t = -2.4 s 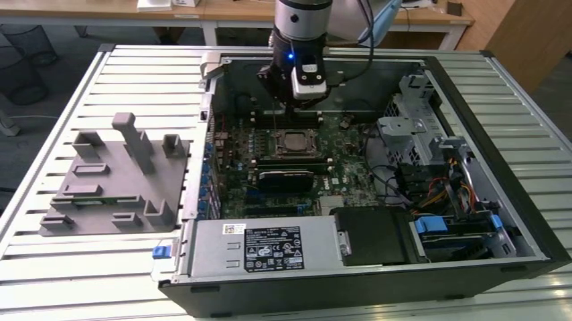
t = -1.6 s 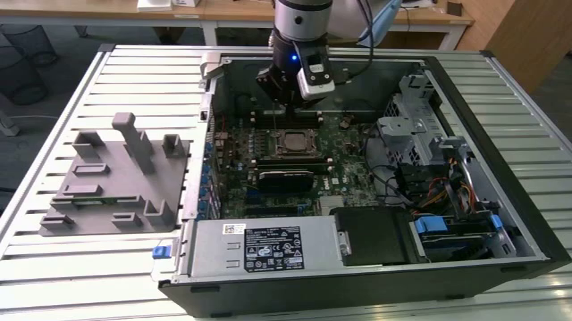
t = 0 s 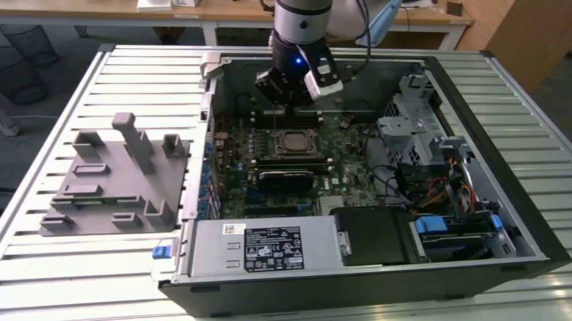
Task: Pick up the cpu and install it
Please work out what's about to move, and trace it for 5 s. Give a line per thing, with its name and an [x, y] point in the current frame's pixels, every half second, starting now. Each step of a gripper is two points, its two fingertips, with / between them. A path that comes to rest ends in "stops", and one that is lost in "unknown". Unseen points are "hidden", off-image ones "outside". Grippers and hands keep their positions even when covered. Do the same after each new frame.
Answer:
gripper: [288, 122]/[287, 122] [289, 122]/[288, 122] [283, 122]/[282, 122] [278, 122]/[278, 122] [273, 121]/[272, 121] [270, 120]/[269, 120] [267, 118]/[266, 118] [266, 115]/[266, 115] [267, 115]/[266, 115] [268, 116]/[268, 116] [274, 115]/[273, 115]

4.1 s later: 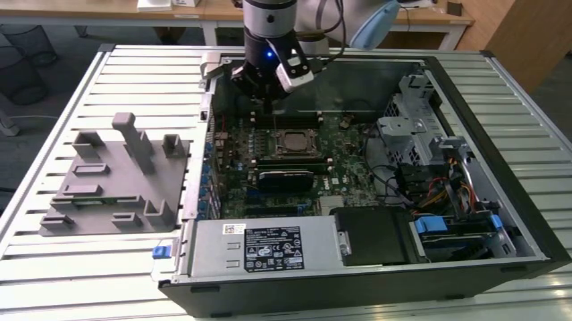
metal CPU socket lever: [273, 119] [276, 119] [282, 120] [291, 124] stops
gripper: [267, 115]/[266, 115] [269, 116]/[269, 116] [276, 115]/[275, 115] [282, 115]/[281, 115] [282, 113]/[282, 113] [283, 115]/[282, 115] [283, 117]/[282, 117] [283, 118]/[283, 118] [286, 119]/[285, 119] stops

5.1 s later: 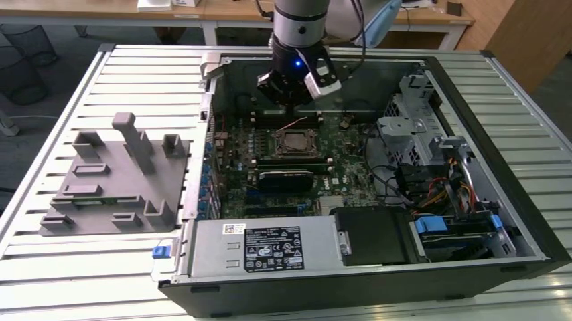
gripper: [288, 120]/[288, 120] [290, 122]/[290, 122] [292, 122]/[291, 122] [293, 123]/[292, 123] [293, 124]/[292, 124] [294, 124]/[293, 124] [295, 125]/[294, 125] [296, 126]/[295, 126] stops

